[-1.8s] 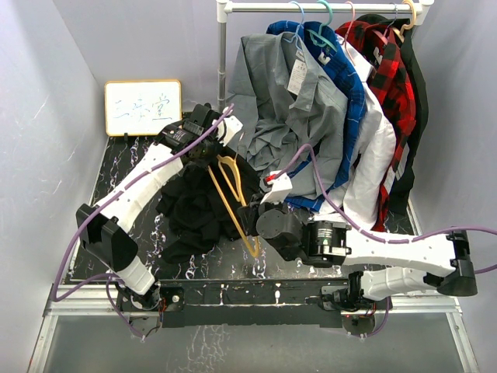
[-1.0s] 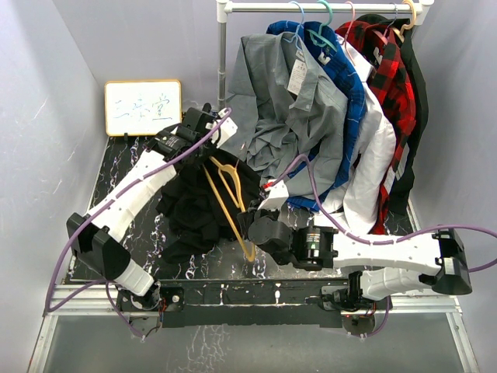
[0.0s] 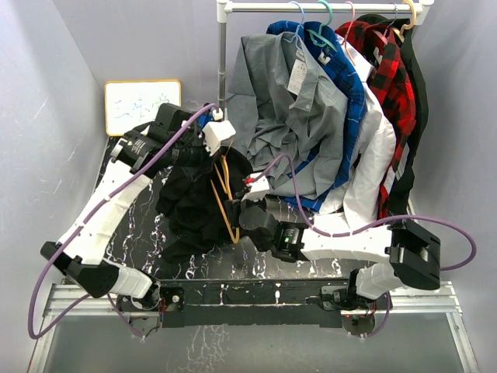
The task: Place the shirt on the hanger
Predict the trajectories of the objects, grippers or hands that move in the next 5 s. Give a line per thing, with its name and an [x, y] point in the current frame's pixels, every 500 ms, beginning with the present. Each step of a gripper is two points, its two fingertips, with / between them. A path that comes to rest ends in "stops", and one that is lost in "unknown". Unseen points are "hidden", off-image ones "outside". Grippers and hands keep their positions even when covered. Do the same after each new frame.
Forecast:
robot's left gripper: [212, 169]/[213, 170] [198, 162]/[199, 163] [189, 142]/[191, 145] [206, 177]/[209, 183] [182, 141]/[201, 160] [171, 149]/[185, 160] [176, 160]/[183, 167] [172, 157]/[187, 173] [180, 163]/[183, 168] [180, 161]/[181, 162] [216, 179]/[217, 180]
robot's right gripper: [227, 201]/[229, 200] [239, 187]/[241, 186] [227, 200]/[228, 199] [230, 193]/[231, 193] [236, 200]/[237, 199] [238, 198]/[239, 197] [239, 197]/[240, 196] [239, 197]/[240, 196] [239, 197]/[240, 197] [238, 199]/[239, 198] [229, 196]/[230, 195]

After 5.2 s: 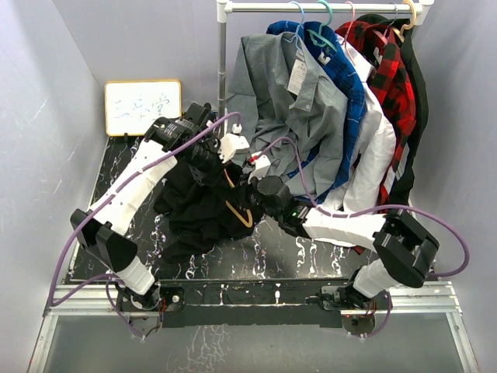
yellow hanger: [221, 183] [242, 185] [245, 190] [245, 194] [256, 200] [260, 206] [271, 208] [258, 188] [247, 187] [230, 188] [220, 185]
robot's left gripper: [215, 183]/[216, 185] [206, 170]/[206, 171] [202, 146]/[203, 147] [195, 136]/[196, 137] [193, 130]/[194, 132] [193, 131]/[194, 132] [194, 127]/[195, 128] [198, 136]/[198, 138] [204, 163]/[205, 164] [208, 175]/[209, 177] [209, 177]/[210, 178]
robot's right gripper: [229, 190]/[231, 189] [257, 197]/[258, 196] [258, 201]/[260, 200] [259, 205]/[261, 205] [274, 212]/[276, 212] [280, 218]/[281, 217] [289, 218]/[291, 218] [276, 201]/[277, 200] [260, 197]/[262, 196] [241, 196]/[242, 195] [231, 195]/[232, 194]

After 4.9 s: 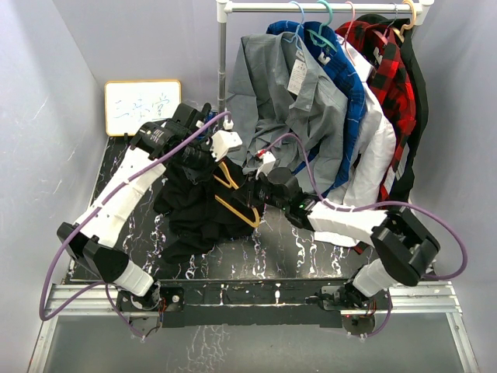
black shirt: [206, 202] [206, 202] [204, 198] [205, 199] [207, 193] [209, 190] [209, 188] [212, 182] [215, 180] stops
yellow hanger: [221, 185] [217, 183] [224, 180] [223, 178] [238, 170] [241, 166] [242, 162] [249, 155] [251, 153] stops
robot's left gripper: [209, 178]/[210, 179] [208, 181]/[208, 182] [167, 140]/[184, 165] [186, 145]/[189, 172] [186, 142]/[186, 170] [183, 135]/[185, 164] [186, 125]/[190, 156] [189, 160]/[203, 185] [171, 166]/[187, 188] [175, 180]/[185, 200] [171, 190]/[171, 191]
robot's right gripper: [233, 193]/[234, 193] [229, 190]/[230, 189] [238, 186]/[239, 186] [237, 188]/[238, 188] [251, 183]/[252, 183] [256, 179]/[257, 179] [258, 176]/[259, 175] [263, 167]/[264, 167] [267, 165]/[268, 165] stops

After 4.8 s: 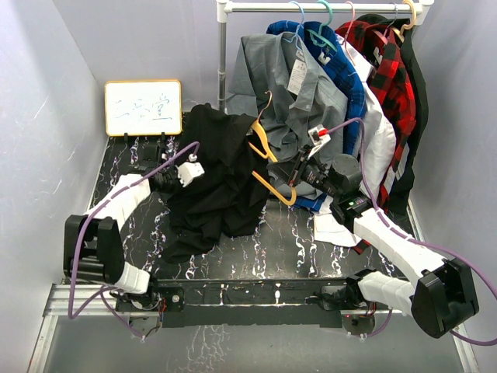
black shirt: [216, 178] [209, 176] [199, 170] [190, 168] [193, 180] [194, 184] stops
yellow hanger: [252, 152] [253, 152] [248, 157] [242, 162] [238, 163] [238, 163] [237, 163] [234, 164] [226, 169] [218, 167] [213, 166]
robot's left gripper: [177, 195]/[177, 196] [146, 157]/[147, 158] [125, 116]/[125, 117] [101, 88]/[102, 89] [113, 104]/[133, 126] [199, 138]/[216, 164] [193, 134]/[212, 154] [200, 141]/[202, 143] [202, 146]/[203, 147] stops
robot's right gripper: [268, 164]/[269, 163] [269, 163]/[270, 162] [269, 163]/[270, 163] [261, 174]/[262, 173] [257, 172]/[258, 171] [258, 175]/[259, 174] [257, 174]/[258, 173] [254, 174]/[255, 174] [244, 178]/[245, 178] [233, 175]/[234, 175] [227, 172]/[228, 172]

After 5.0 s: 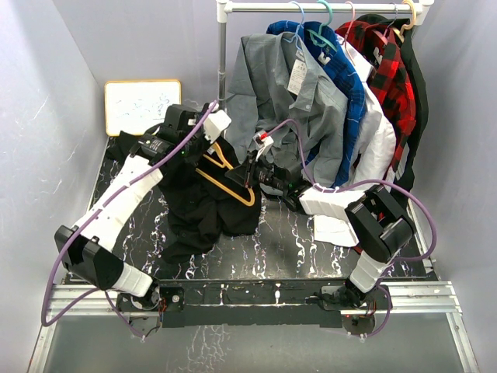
yellow hanger: [213, 166] [216, 170] [216, 170] [215, 169] [214, 170] [217, 166] [213, 151] [206, 143] [203, 143] [203, 146] [203, 148]
robot's left gripper: [201, 149]/[202, 151] [174, 121]/[185, 148] [193, 146]/[189, 173] [195, 137]/[192, 165] [196, 165]/[196, 167] [201, 161]/[201, 163] [207, 154]/[206, 157] [202, 143]/[202, 145] [202, 146]/[202, 149] stops
robot's right gripper: [227, 172]/[228, 172] [229, 181]/[230, 180] [229, 180]/[230, 180] [228, 182]/[229, 181] [231, 182]/[232, 181] [239, 184]/[251, 166] [280, 238]/[277, 223] [255, 218]/[248, 227] [263, 181]/[251, 199] [257, 155]/[242, 172] [248, 157]/[241, 165]

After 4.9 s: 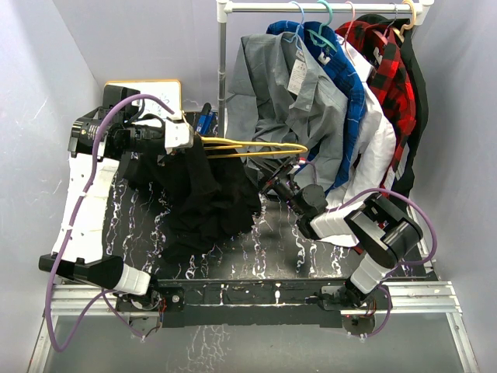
black shirt: [197, 191] [198, 191] [198, 191] [197, 191] [197, 190] [197, 190] [202, 186] [205, 185] [205, 185] [209, 182] [213, 179]
robot's left gripper: [202, 150]/[202, 152] [201, 150]/[201, 153] [201, 149]/[201, 152] [201, 148]/[201, 150] [202, 144]/[202, 147] [202, 144]/[202, 147] [200, 153]/[200, 155] [187, 149]/[187, 152] [179, 154]/[179, 156] [173, 149]/[173, 151] [179, 148]/[179, 151]
robot's right gripper: [249, 157]/[242, 165] [250, 158]/[241, 169] [255, 159]/[243, 175] [254, 154]/[240, 169] [253, 161]/[241, 175] [240, 169]/[240, 170] [278, 146]/[277, 147] [278, 137]/[277, 138] [279, 134]/[279, 134] [280, 136]/[280, 136] [285, 124]/[285, 125]

